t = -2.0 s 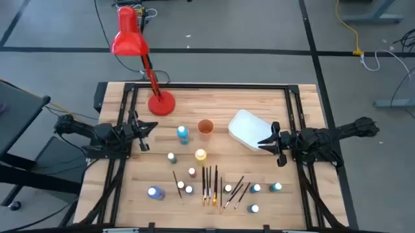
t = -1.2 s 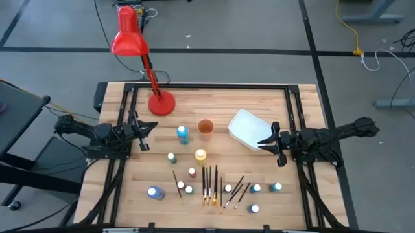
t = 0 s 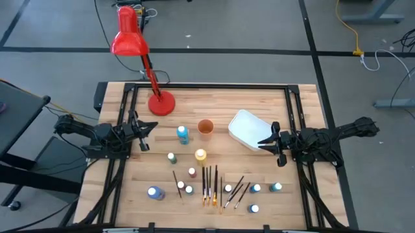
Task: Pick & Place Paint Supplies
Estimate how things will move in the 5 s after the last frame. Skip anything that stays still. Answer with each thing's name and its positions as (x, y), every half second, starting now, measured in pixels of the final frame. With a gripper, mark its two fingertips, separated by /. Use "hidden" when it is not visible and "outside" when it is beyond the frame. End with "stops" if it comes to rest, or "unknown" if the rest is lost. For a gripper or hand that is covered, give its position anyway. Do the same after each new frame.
robot's right gripper: (258, 147)/(257, 143) (258, 147)/(258, 143) (258, 146)/(257, 143) (258, 146)/(257, 143) (258, 146)/(257, 143) (258, 146)/(258, 143) (263, 135)/(262, 131) (264, 148)/(263, 143) (279, 180)/(271, 173) (288, 188)/(279, 184) (283, 191)/(275, 187)

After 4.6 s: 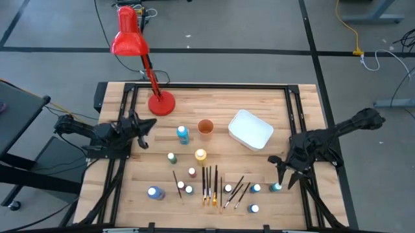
teal paint bottle: (276, 187) (275, 187) (275, 188) (275, 188) (274, 188) (274, 188) (273, 188) (266, 184) (254, 165) (247, 130) (246, 125)
robot's right gripper: (288, 189)/(279, 186) (284, 192)/(276, 189) (279, 193)/(271, 189) (279, 193)/(271, 189) (280, 193)/(272, 190) (280, 193)/(271, 190) (276, 193)/(271, 190) (269, 189)/(264, 186) (253, 168)/(251, 163) (248, 122)/(250, 118) (243, 118)/(245, 114)

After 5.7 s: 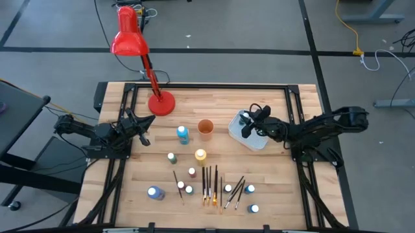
robot's right gripper: (240, 115)/(243, 112) (238, 114)/(242, 110) (235, 111)/(240, 106) (232, 115)/(235, 108) (247, 158)/(240, 150) (257, 185)/(248, 180) (254, 195)/(246, 189) (251, 199)/(243, 194) (249, 196)/(241, 191) (246, 194)/(238, 189) (245, 194)/(239, 190)

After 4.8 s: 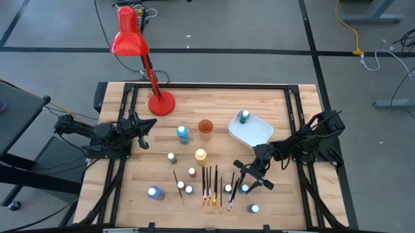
blue paint bottle: (243, 189) (243, 189) (239, 165) (240, 120) stops
robot's left gripper: (157, 120)/(157, 120) (157, 120)/(157, 120) (157, 120)/(157, 120) (157, 120)/(157, 120) (157, 120)/(157, 120) (157, 120)/(157, 120) (157, 120)/(157, 120) (157, 120)/(157, 120) (157, 122)/(157, 123) (153, 123)/(153, 128) (150, 130)/(149, 136)
robot's right gripper: (246, 194)/(238, 189) (244, 192)/(239, 189) (241, 173)/(237, 168) (238, 116)/(241, 112) (234, 118)/(237, 114) (233, 120)/(236, 116) (231, 119)/(235, 113) (225, 128)/(227, 121) (227, 152)/(225, 143) (228, 181)/(221, 172) (227, 196)/(218, 189)

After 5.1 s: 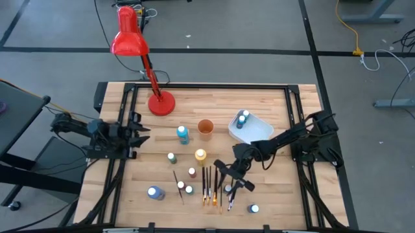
black paint bottle: (227, 189) (227, 189) (227, 189) (230, 184) (237, 172) (244, 159) (246, 146) (244, 132) (242, 131) (240, 130) (237, 128)
robot's right gripper: (227, 196)/(218, 189) (230, 198)/(221, 192) (229, 197)/(223, 192) (225, 196)/(220, 192) (231, 182)/(227, 178) (240, 162)/(237, 157) (236, 145)/(236, 139) (240, 132)/(242, 127) (238, 129)/(240, 125) (234, 127)/(237, 123) (233, 126)/(235, 121)

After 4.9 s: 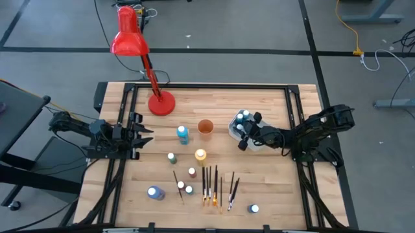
robot's right gripper: (233, 126)/(235, 122) (232, 126)/(236, 120) (229, 127)/(232, 120) (234, 153)/(231, 142) (261, 186)/(250, 180) (270, 203)/(259, 199) (269, 206)/(258, 203) (269, 206)/(258, 203) (264, 211)/(253, 207) (259, 215)/(249, 212) (258, 215)/(249, 211)

